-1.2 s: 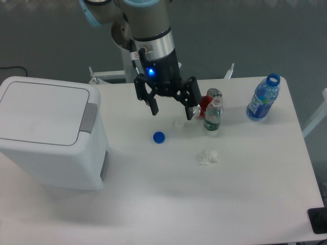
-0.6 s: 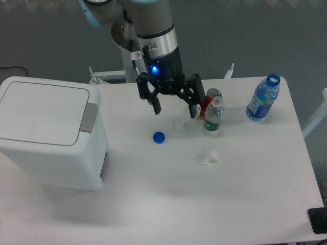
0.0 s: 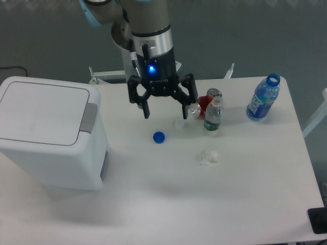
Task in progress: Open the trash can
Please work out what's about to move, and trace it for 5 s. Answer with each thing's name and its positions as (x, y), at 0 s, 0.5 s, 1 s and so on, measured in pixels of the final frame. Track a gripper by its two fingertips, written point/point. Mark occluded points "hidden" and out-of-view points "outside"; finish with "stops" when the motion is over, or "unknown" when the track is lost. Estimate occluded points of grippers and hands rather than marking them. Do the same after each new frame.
white trash can lid: (42, 113) (42, 113) (42, 113) (42, 113) (42, 113) (42, 113) (42, 113) (42, 113) (41, 112) (17, 99) (6, 95)
gripper: (184, 117)/(149, 117) (162, 120)/(123, 119) (143, 127)/(105, 123) (132, 128)/(94, 121) (132, 128)/(94, 122) (128, 128)/(91, 122) (128, 129)/(91, 122) (128, 130)/(91, 123) (128, 130)/(91, 123) (128, 131)/(92, 123) (134, 129)/(96, 123)

